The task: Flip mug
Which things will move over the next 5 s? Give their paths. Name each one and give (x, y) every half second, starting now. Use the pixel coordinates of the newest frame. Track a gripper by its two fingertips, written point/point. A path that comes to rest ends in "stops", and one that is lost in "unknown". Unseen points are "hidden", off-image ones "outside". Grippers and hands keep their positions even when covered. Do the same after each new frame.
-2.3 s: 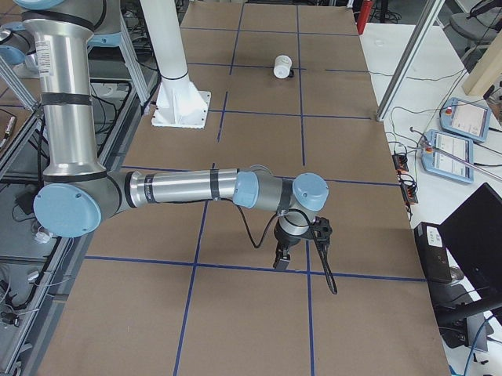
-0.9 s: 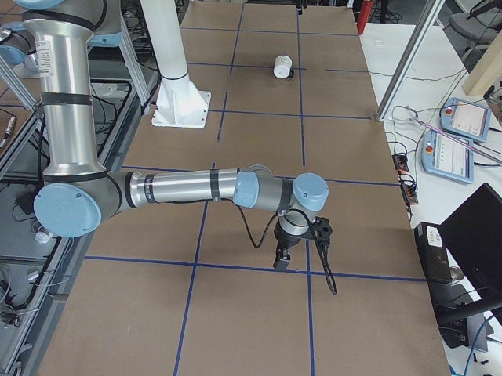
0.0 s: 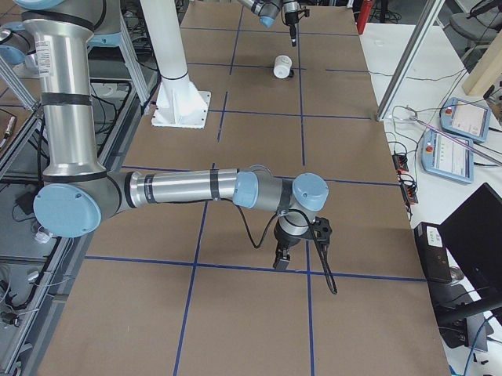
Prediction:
robot's left gripper: (291, 49)/(291, 50) (289, 51)/(292, 49) (286, 56)/(290, 51) (283, 60)/(286, 55) (281, 65)/(283, 60) (280, 66)/(283, 61) (281, 67)/(283, 64) (281, 63)/(281, 63) (277, 59)/(277, 59) (286, 63)/(286, 63) (294, 74)/(294, 74)

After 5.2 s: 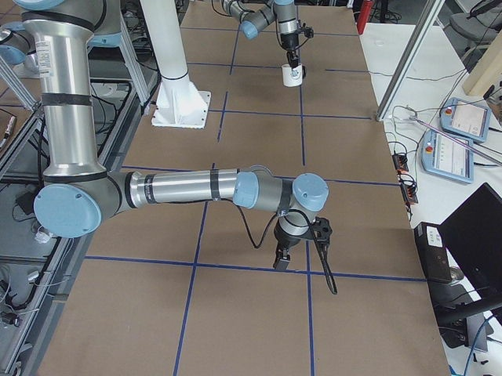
white mug with black handle: (293, 75) (290, 86) (288, 98) (285, 102) (283, 105) stops
robot's left gripper: (292, 79)/(293, 79) (287, 98)/(287, 98) (284, 106)/(284, 107) (280, 111)/(280, 111) (278, 110)/(277, 115) (278, 103)/(276, 115) (287, 87)/(284, 98) (295, 62)/(291, 71) (310, 38)/(305, 47) (311, 13)/(306, 23) (298, 0)/(295, 9)

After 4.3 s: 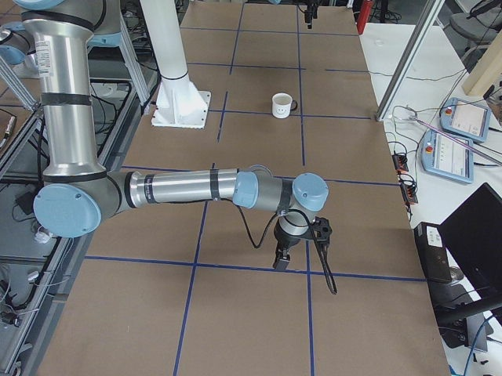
robot's left gripper: (312, 22)/(307, 31) (304, 3)/(299, 12) outside/(289, 3) outside/(285, 1) stops

